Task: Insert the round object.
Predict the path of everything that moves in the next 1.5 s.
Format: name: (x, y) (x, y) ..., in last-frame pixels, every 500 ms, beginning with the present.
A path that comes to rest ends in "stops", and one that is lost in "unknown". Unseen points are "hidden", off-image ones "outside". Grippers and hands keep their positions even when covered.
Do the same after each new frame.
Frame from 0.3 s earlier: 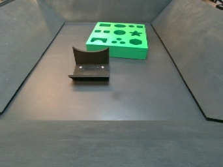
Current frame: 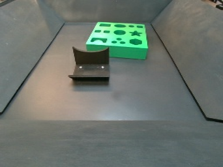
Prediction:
purple cylinder: hidden (123, 1) (121, 12) (119, 19)

